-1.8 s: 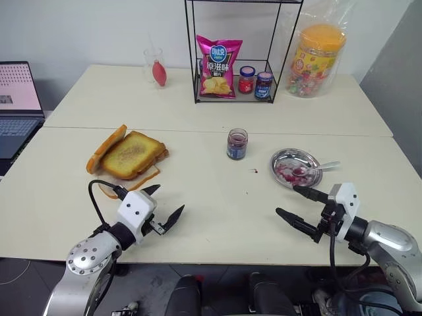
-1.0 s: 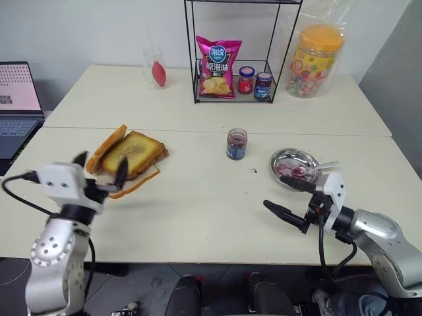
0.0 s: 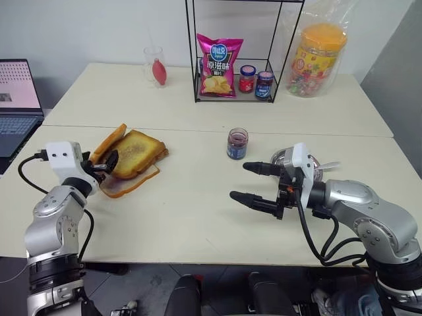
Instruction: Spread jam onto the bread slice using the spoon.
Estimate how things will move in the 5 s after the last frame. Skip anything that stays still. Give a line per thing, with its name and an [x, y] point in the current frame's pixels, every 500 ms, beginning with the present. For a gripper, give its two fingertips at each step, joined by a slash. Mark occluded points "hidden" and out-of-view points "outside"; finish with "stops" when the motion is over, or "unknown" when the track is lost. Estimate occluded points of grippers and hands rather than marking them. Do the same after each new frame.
white bread slice: [107, 149] [106, 146] [121, 149] [194, 177] [223, 187] [231, 179] [223, 199] [223, 204] stops
left gripper: [90, 152]/[116, 150] [94, 151]/[106, 150] [109, 153]/[114, 154] [175, 171]/[179, 174] [205, 176]/[207, 181] [214, 175]/[216, 181] [213, 204]/[212, 209] [216, 205]/[214, 215] [202, 196]/[206, 221] [177, 183]/[192, 209] [186, 167]/[202, 195]
right gripper: [229, 194]/[243, 165] [231, 189]/[244, 161] [235, 186]/[249, 159] [253, 185]/[267, 158] [261, 193]/[275, 164] [262, 193]/[276, 165] [264, 212]/[274, 181] [267, 226]/[274, 192] [265, 230]/[272, 196] [258, 201]/[272, 173] [283, 163]/[306, 150]

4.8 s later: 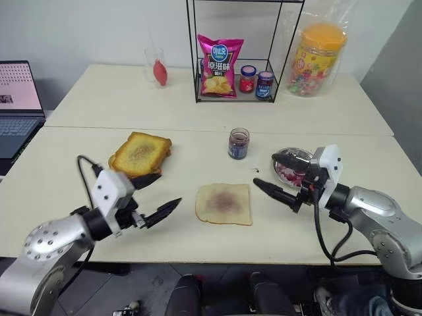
metal spoon: [315, 168] [311, 165] [311, 165] [311, 165] [312, 162] [310, 150] [285, 130] [240, 118] [238, 122] [234, 130] [236, 130]
toasted bread slice: [140, 155] [133, 157] stops
left gripper: [162, 175]/[182, 198] [222, 155]/[231, 191] [229, 163]/[237, 199] [232, 171]/[238, 207] [229, 174]/[235, 209] [219, 167]/[229, 201] [197, 158]/[213, 185] [184, 157]/[205, 178] [188, 156]/[208, 177] [186, 156]/[206, 178] [183, 156]/[203, 177]
right gripper: [253, 180]/[272, 156] [328, 138]/[359, 140] [327, 142]/[341, 151] [317, 146]/[320, 155] [317, 146]/[319, 154] [317, 134]/[319, 140] [287, 111]/[290, 118] [236, 99]/[239, 104] [231, 108]/[234, 113] [227, 117]/[230, 121] [234, 115]/[237, 121]

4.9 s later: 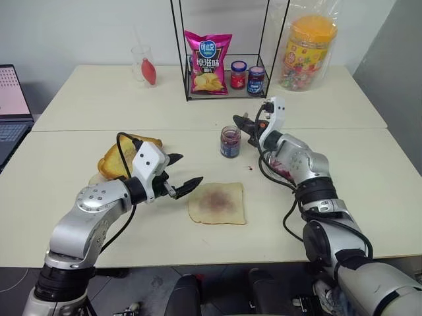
metal spoon: [236, 130] [236, 128] [239, 124] [241, 123] [243, 119] [246, 117] [233, 117] [215, 164] [214, 179] [216, 176] [216, 181]
left gripper: [183, 155]/[203, 177] [184, 156]/[204, 178] [186, 157]/[206, 178] [188, 154]/[208, 176] [189, 151]/[209, 172] [188, 151]/[208, 173] [172, 173]/[192, 197] [167, 188]/[185, 215] [169, 192]/[187, 220] [166, 189]/[184, 216] [163, 189]/[182, 216]
right gripper: [233, 117]/[237, 122] [235, 111]/[237, 117] [239, 107]/[241, 114] [243, 107]/[245, 113] [248, 102]/[250, 109] [251, 101]/[253, 109] [235, 95]/[237, 101] [211, 146]/[214, 151] [206, 164]/[209, 169] [211, 157]/[214, 162] [214, 163]/[217, 168]

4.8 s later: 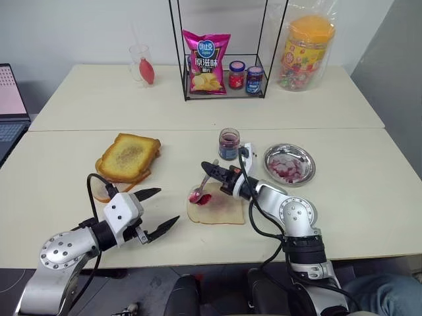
metal spoon: [204, 181] [234, 180] [212, 182] [227, 185] [237, 176] [280, 150] [314, 144] [315, 154] [311, 159] [309, 160] [308, 161]
left gripper: [162, 190]/[180, 215] [166, 189]/[184, 216] [169, 191]/[187, 219] [175, 191]/[191, 220] [177, 190]/[192, 219] [205, 167]/[220, 199] [247, 154]/[260, 188] [265, 154]/[278, 188] [269, 153]/[282, 186] [269, 151]/[282, 185] [264, 146]/[277, 179]
right gripper: [202, 163]/[204, 168] [233, 163]/[236, 169] [210, 163]/[213, 169] [226, 167]/[229, 173] [238, 158]/[240, 164] [284, 132]/[286, 139] [320, 129]/[321, 136] [317, 139]/[319, 146] [311, 143]/[315, 150] [313, 142]/[331, 147] [318, 138]/[344, 143]

